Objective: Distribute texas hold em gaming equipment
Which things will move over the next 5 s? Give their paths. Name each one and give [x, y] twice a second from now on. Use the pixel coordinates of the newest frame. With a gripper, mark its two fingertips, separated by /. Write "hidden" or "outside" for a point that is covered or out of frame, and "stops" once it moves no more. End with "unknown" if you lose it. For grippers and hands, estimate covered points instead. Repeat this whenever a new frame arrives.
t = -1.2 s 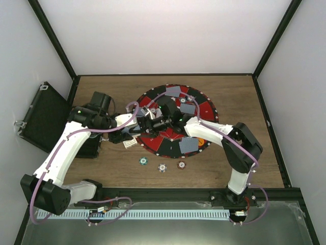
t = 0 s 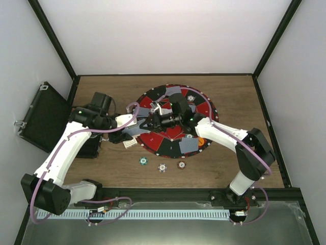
blue-backed card deck: [131, 130] [128, 132] [125, 133] [121, 134] [120, 138] [119, 145] [120, 156] stops
blue-backed playing card: [141, 127] [157, 121] [173, 115] [187, 110] stops
robot's left gripper: [129, 127]/[132, 138] [128, 128]/[131, 139] [125, 129]/[128, 139] [117, 133]/[121, 142] [117, 135]/[121, 144] [116, 143]/[120, 153] [119, 152]/[122, 163] [118, 147]/[122, 163] [110, 112]/[125, 120] [95, 120]/[114, 121] [90, 111]/[109, 109]
robot's right gripper: [141, 127]/[141, 127] [151, 121]/[151, 121] [183, 103]/[183, 103] [187, 114]/[187, 114] [188, 111]/[196, 115] [185, 106]/[194, 109] [183, 109]/[197, 114] [185, 107]/[200, 111] [209, 105]/[228, 109] [221, 109]/[239, 114] [219, 109]/[237, 112]

